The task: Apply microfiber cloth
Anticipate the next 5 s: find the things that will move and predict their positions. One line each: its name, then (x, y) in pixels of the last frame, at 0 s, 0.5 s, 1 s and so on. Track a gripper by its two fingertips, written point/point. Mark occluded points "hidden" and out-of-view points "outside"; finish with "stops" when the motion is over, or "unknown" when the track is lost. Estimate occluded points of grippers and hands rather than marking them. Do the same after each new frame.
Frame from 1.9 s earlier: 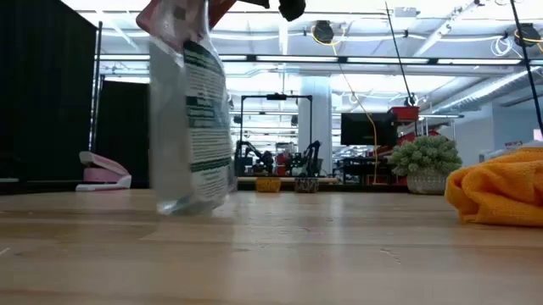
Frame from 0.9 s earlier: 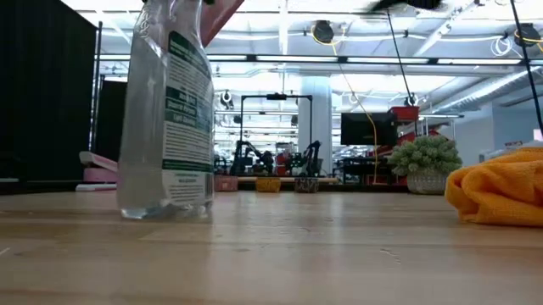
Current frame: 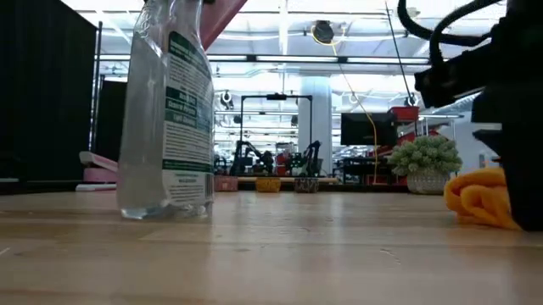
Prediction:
clear spray bottle: (168, 103) (168, 103) (168, 103) (168, 103) (170, 103) (172, 103) (174, 103) (177, 103) (175, 103) (99, 105) (70, 145)
orange microfiber cloth: (504, 197) (501, 184) (499, 170) (496, 157) (441, 93) (385, 29) (361, 1) hidden hidden hidden hidden
right gripper: (528, 229)/(522, 216) (525, 208)/(524, 198) (522, 187)/(526, 179) (519, 166)/(528, 161) outside outside outside outside outside outside outside

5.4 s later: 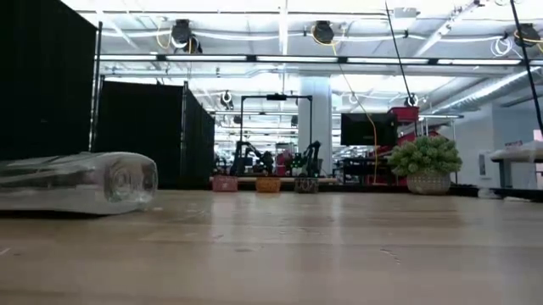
orange microfiber cloth: hidden hidden hidden hidden hidden hidden hidden (482, 143) (444, 151) (375, 134) (335, 151)
right gripper: outside outside outside outside outside outside outside (478, 119)/(484, 113) (499, 161)/(502, 155) outside outside

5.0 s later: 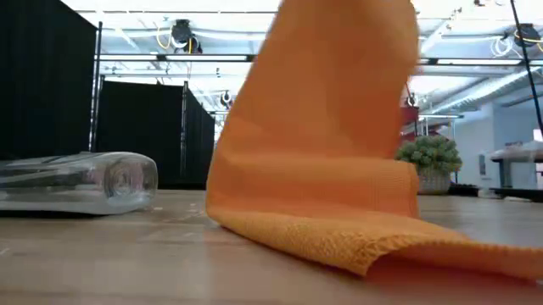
orange microfiber cloth: (335, 151) (373, 208) stops
pink smartphone: hidden hidden hidden (205, 0) (209, 0) (248, 6) (329, 51) (420, 120) (480, 174) (485, 189) (493, 202)
right gripper: outside (348, 8)/(355, 0) outside outside outside outside outside outside (487, 155)/(494, 174) (501, 106)/(509, 120) (502, 39)/(514, 43)

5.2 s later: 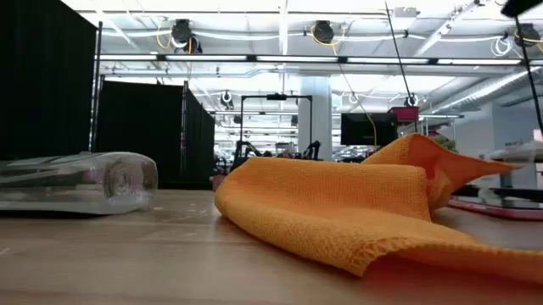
clear spray bottle: (59, 184) (59, 184) (59, 184) (59, 184) (59, 184) (59, 184) (62, 184) (79, 187) (115, 191) (129, 190) (129, 190)
orange microfiber cloth: (373, 208) (376, 211) (380, 174) (399, 167) (412, 180) (415, 180) stops
right gripper: (502, 12)/(516, 13) (375, 150)/(387, 144) (342, 155)/(350, 150) (373, 158)/(378, 153) (327, 147)/(338, 151) (230, 90)/(251, 109) (146, 67)/(173, 93) (136, 160)/(158, 160) (215, 136)/(238, 143) (246, 59)/(273, 83) (227, 64)/(260, 89)

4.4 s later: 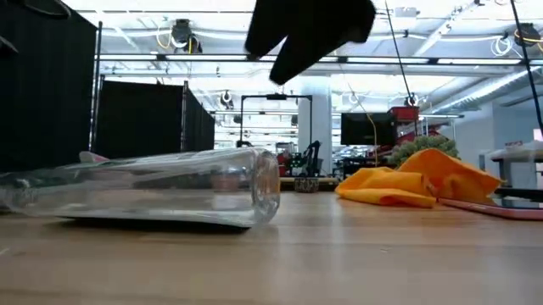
clear spray bottle: (129, 190) (129, 190) (129, 190) (129, 190) (129, 190) (130, 190) (126, 192) (108, 195) (98, 197) stops
right gripper: (250, 58)/(276, 82) (230, 63)/(263, 88) (211, 75)/(249, 98) (190, 114)/(231, 129) (194, 136)/(235, 145) (231, 128)/(259, 136) (242, 158)/(266, 158) (264, 140)/(286, 145) (213, 101)/(234, 107) (53, 32)/(76, 30) (86, 42)/(104, 46)

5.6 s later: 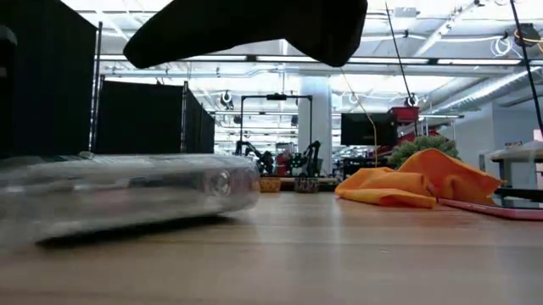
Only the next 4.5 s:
clear spray bottle: (98, 197) (96, 198) (90, 197) (78, 198) (72, 198) (70, 199) (68, 199) (31, 179) (48, 45) (62, 175)
right gripper: (126, 54)/(137, 65) (142, 72)/(153, 83) (153, 93)/(164, 105) outside outside outside (77, 254)/(13, 89) (19, 231)/(3, 75) (1, 99)/(0, 14) (0, 79)/(0, 0)

